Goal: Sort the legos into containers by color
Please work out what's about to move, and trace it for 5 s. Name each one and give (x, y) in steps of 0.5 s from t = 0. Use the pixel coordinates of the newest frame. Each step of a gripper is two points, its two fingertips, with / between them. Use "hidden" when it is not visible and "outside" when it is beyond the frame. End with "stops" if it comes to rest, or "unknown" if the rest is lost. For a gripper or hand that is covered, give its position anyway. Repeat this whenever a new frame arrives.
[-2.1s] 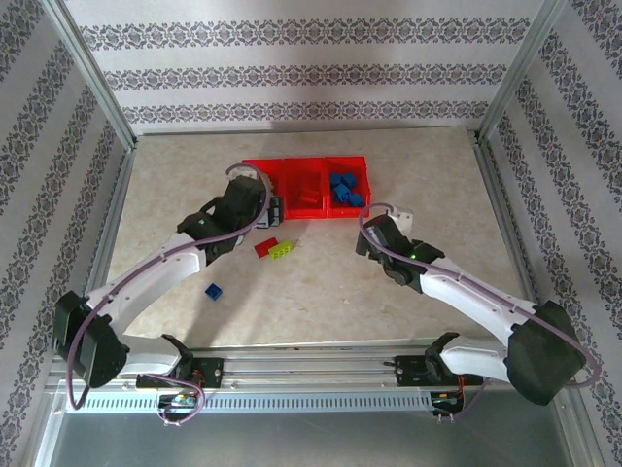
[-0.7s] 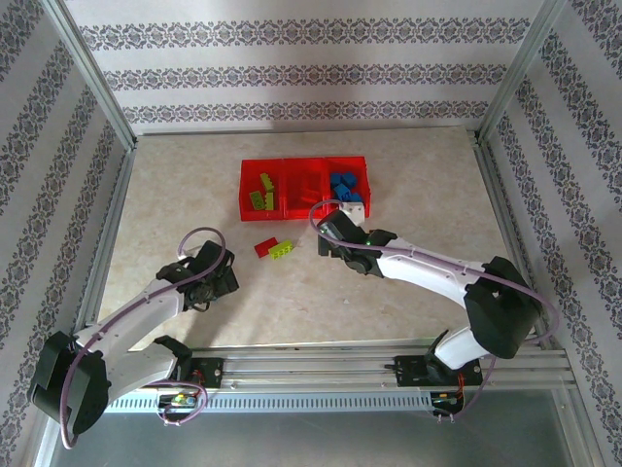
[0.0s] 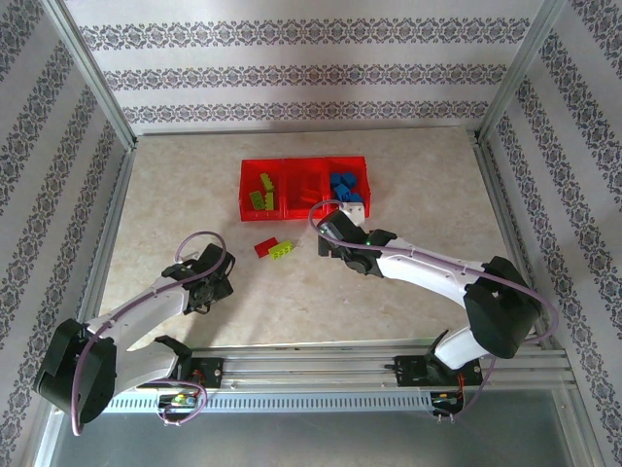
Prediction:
robot's left gripper: (193, 300)/(220, 288) (197, 300)/(217, 291) (200, 302)/(217, 294) (203, 299)/(217, 293) (209, 291)/(218, 287) (241, 250)/(250, 247) (310, 189)/(319, 189) (339, 170)/(348, 171) (338, 174)/(354, 177) (337, 175)/(355, 179) (316, 169)/(345, 175)
robot's right gripper: (329, 239)/(364, 239) (329, 239)/(364, 239) (330, 239)/(364, 239) (330, 239)/(364, 239) (332, 240)/(368, 240) (353, 228)/(389, 231) (367, 225)/(404, 231) (373, 228)/(411, 233) stops

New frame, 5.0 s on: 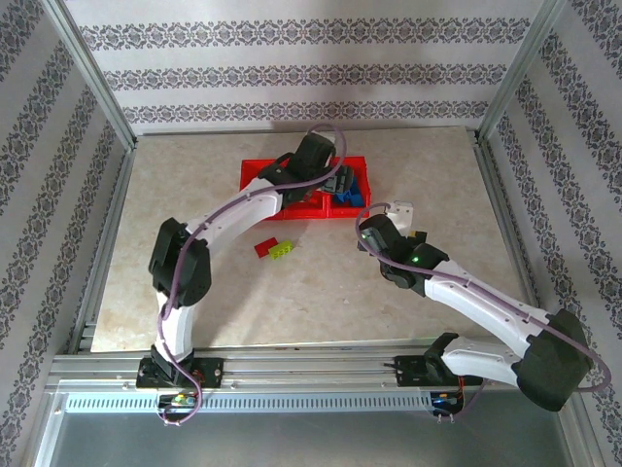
robot's left gripper: (315, 170)/(345, 175) (279, 203)/(313, 209) (270, 235)/(301, 241) (272, 246)/(295, 251) (277, 249)/(294, 252) (281, 252)/(291, 254) (287, 252)/(294, 253) (285, 233)/(293, 233) (261, 201)/(269, 202) (257, 182)/(264, 182) (256, 183)/(266, 183)
robot's right gripper: (371, 229)/(409, 235) (365, 232)/(402, 236) (360, 229)/(396, 233) (359, 228)/(395, 232) (360, 228)/(396, 232) (360, 228)/(396, 232) (360, 228)/(396, 232) (360, 228)/(396, 232) (355, 232)/(391, 234) (350, 236)/(386, 238) (342, 240)/(378, 240)

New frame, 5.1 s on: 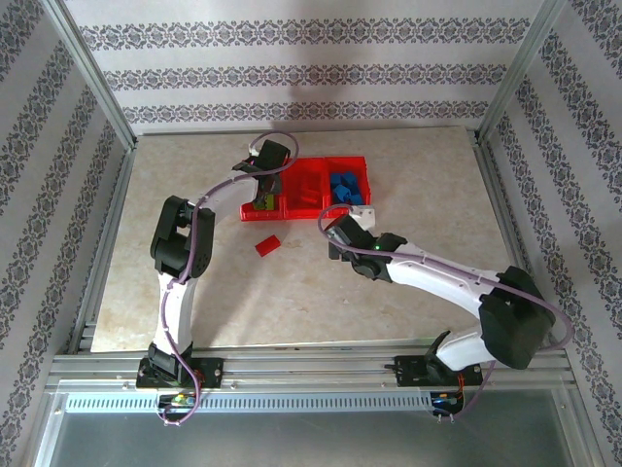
robot's left gripper: (254, 183)/(266, 183) (243, 183)/(261, 181) (201, 198)/(236, 187) (170, 226)/(205, 210) (170, 231)/(205, 215) (173, 231)/(208, 216) (170, 231)/(205, 215) (168, 231)/(203, 215) (169, 231)/(204, 216) stops
robot's right gripper: (341, 241)/(377, 241) (328, 243)/(363, 241) (298, 245)/(332, 239) (268, 240)/(300, 232) (259, 237)/(290, 229) (259, 239)/(290, 231) (275, 248)/(301, 242) (286, 254)/(309, 250) (288, 254)/(306, 252) (292, 253)/(300, 252) (302, 201)/(310, 200)

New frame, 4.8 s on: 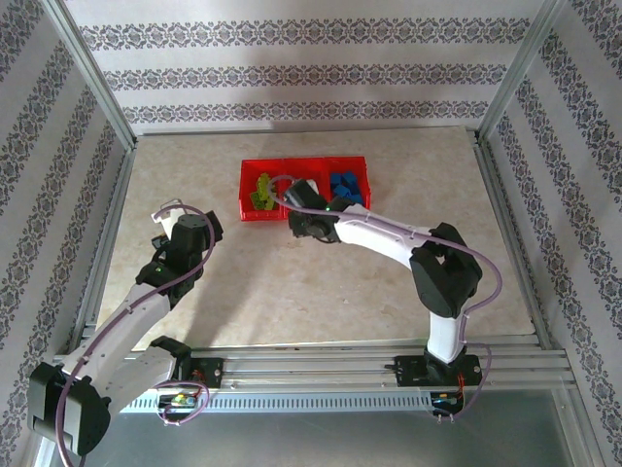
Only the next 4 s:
robot's left gripper: (171, 233)/(205, 217) (177, 234)/(211, 220) (177, 234)/(212, 220) (178, 232)/(213, 218) (170, 236)/(206, 223) (159, 245)/(195, 234) (160, 235)/(194, 227) (174, 224)/(208, 220) (191, 219)/(223, 221)
robot's right gripper: (300, 222)/(307, 221) (297, 186)/(304, 185) (287, 186)/(305, 183) (293, 182)/(317, 179) (353, 201)/(389, 201) (407, 215)/(443, 222) (414, 217)/(450, 222) (410, 212)/(446, 215) (409, 216)/(443, 218)

